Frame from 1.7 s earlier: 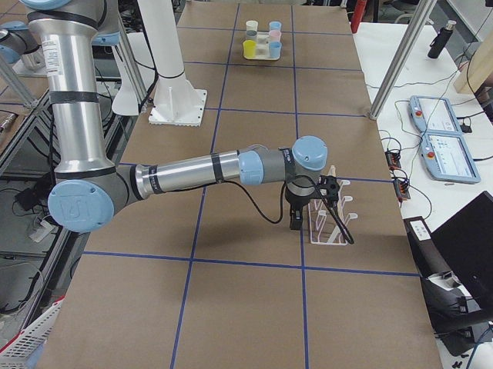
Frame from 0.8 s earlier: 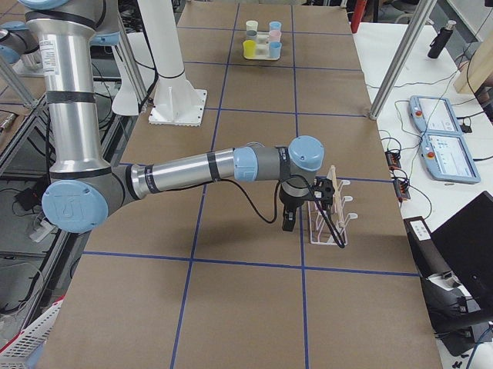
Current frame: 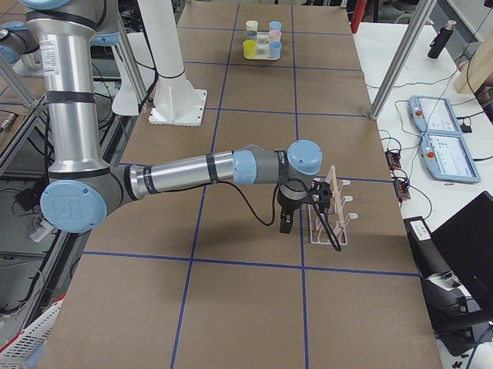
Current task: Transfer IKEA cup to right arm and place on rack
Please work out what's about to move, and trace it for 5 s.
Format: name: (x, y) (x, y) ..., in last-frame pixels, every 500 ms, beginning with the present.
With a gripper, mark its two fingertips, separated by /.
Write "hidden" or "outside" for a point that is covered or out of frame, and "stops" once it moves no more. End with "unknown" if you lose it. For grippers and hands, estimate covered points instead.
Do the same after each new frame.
white cup: (252, 27) (252, 27) (252, 27) (252, 27) (252, 27) (252, 27) (259, 16) (266, 12) (274, 22) (281, 32) (284, 38)
robot's left gripper: outside/(277, 5) (270, 8)/(268, 13) (261, 13)/(259, 19) (258, 18)/(255, 24) (255, 20)/(253, 25) (253, 23)/(253, 24) (256, 11)/(256, 11) (268, 2)/(268, 2) (279, 11)/(279, 11) (281, 27)/(281, 27) (278, 37)/(279, 37)
robot's right gripper: (285, 205)/(283, 229) (282, 201)/(281, 225) (281, 196)/(283, 219) (281, 196)/(283, 219) (281, 196)/(283, 219) (282, 194)/(284, 218) (283, 192)/(285, 215) (289, 174)/(293, 197) (298, 143)/(300, 166) (297, 106)/(295, 129) (287, 82)/(283, 105)

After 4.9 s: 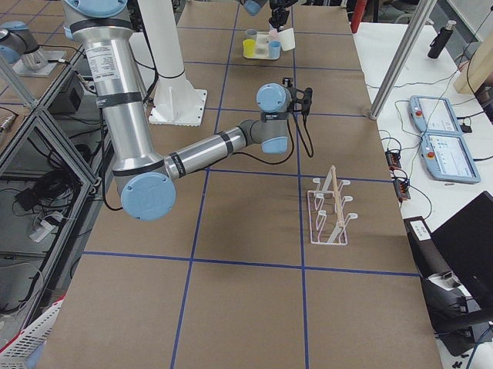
white cup: (287, 39) (277, 34) (268, 29) (263, 26) (262, 24) (260, 25) (258, 26) (257, 26) (258, 27) (258, 27) (270, 51)
robot's left gripper: (280, 37)/(281, 37) (268, 37)/(268, 37) (256, 32)/(257, 32) (257, 25)/(258, 25) (254, 26)/(255, 25) (251, 27)/(252, 27) (249, 28)/(250, 28) (248, 29)/(249, 29) (247, 30)/(248, 29) (241, 29)/(256, 21) (254, 27)/(270, 14)
robot's right gripper: (291, 89)/(287, 112) (277, 66)/(274, 88) (266, 40)/(263, 63) (256, 28)/(254, 50) (257, 23)/(255, 44) (258, 22)/(256, 43) (257, 21)/(255, 42) (257, 22)/(255, 41) (256, 22)/(255, 37) (257, 22)/(255, 37) (270, 38)/(269, 53)

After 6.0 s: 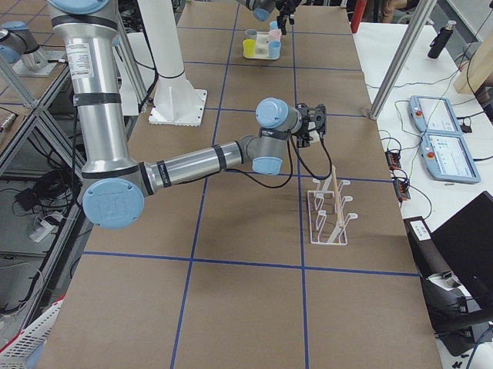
white cup: (312, 135) (315, 152) (308, 164) (308, 172) (310, 177) (311, 181) (312, 184) (313, 186) stops
robot's left gripper: (285, 35)/(292, 26) (296, 27)/(301, 21) (299, 19)/(302, 17) (298, 12)/(301, 12) (297, 12)/(299, 11) (296, 12)/(298, 11) (296, 12)/(298, 11) (296, 12)/(298, 11) (297, 11)/(298, 12) (291, 6)/(290, 11) (280, 6)/(279, 13)
robot's right gripper: (310, 120)/(311, 138) (315, 141)/(315, 157) (308, 154)/(310, 169) (309, 161)/(310, 176) (312, 166)/(314, 181) (314, 170)/(316, 185) (314, 173)/(315, 188) (312, 174)/(315, 189) (312, 169)/(316, 189) (313, 158)/(317, 178) (310, 150)/(314, 170)

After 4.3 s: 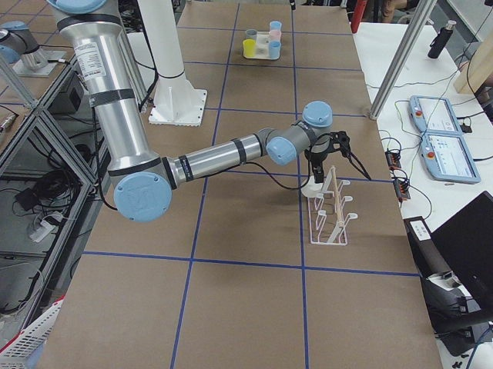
light blue cup: (275, 28) (275, 28) (275, 28) (275, 28) (275, 28) (275, 26) (276, 23) (277, 20) (281, 5) (279, 13) (277, 19)
robot's left gripper: (294, 8)/(294, 11) (283, 5)/(282, 12) (278, 8)/(277, 15) (280, 13)/(279, 19) (279, 16)/(278, 22) (275, 22)/(275, 27) (274, 27)/(274, 27) (277, 17)/(277, 17) (281, 0)/(281, 0) outside (276, 21)/(276, 21)
robot's right gripper: (313, 162)/(317, 182) (313, 153)/(316, 173) (305, 146)/(308, 166) (301, 143)/(304, 163) (300, 144)/(303, 163) (300, 143)/(303, 163) (300, 144)/(302, 164) (301, 145)/(303, 165) (301, 142)/(304, 162) (303, 134)/(305, 153) (300, 113)/(301, 132)

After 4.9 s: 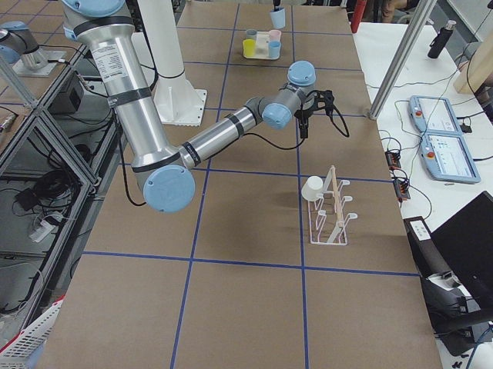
light blue cup: (278, 18) (273, 21) (267, 23) (261, 26) (256, 23) (251, 19) (247, 16) (248, 16) (248, 16) (250, 17) (263, 28)
robot's left gripper: (277, 14)/(277, 14) (269, 34)/(269, 34) (263, 41)/(263, 41) (258, 34)/(258, 33) (247, 25)/(248, 25) (243, 22)/(243, 22) (243, 24)/(243, 23) (243, 25)/(244, 25) (244, 25)/(244, 25) (241, 29)/(252, 16) (258, 31)/(269, 13)
robot's right gripper: (303, 118)/(304, 138) (291, 91)/(291, 111) (281, 61)/(279, 84) (267, 36)/(268, 60) (255, 19)/(256, 42) (251, 11)/(250, 33) (250, 11)/(249, 33) (250, 12)/(249, 32) (249, 14)/(249, 30) (250, 14)/(249, 30) (262, 24)/(261, 41)

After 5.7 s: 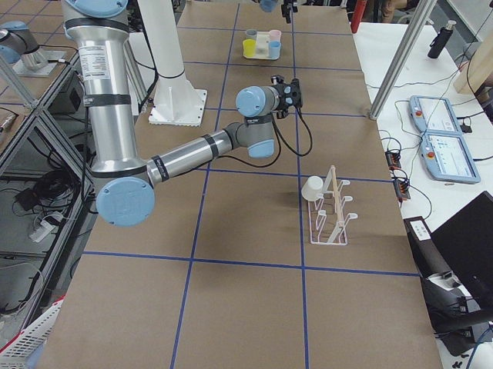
light blue cup: (282, 95) (292, 125) (302, 154) (312, 184) (315, 189) (315, 192) (316, 195) (317, 197) (317, 199) (316, 201) (315, 204)
robot's left gripper: (289, 24)/(295, 14) (299, 17)/(302, 11) (300, 13)/(302, 10) (299, 12)/(301, 9) (299, 12)/(301, 9) (299, 12)/(301, 9) (298, 12)/(300, 10) (298, 13)/(300, 10) (295, 14)/(297, 12) (291, 15)/(292, 16) (287, 14)/(287, 20)
robot's right gripper: (286, 87)/(289, 104) (304, 124)/(307, 142) (311, 158)/(315, 174) (312, 171)/(315, 187) (316, 177)/(319, 192) (315, 180)/(318, 195) (316, 182)/(319, 198) (320, 184)/(322, 199) (317, 184)/(320, 200) (316, 180)/(320, 201) (317, 177)/(321, 197)

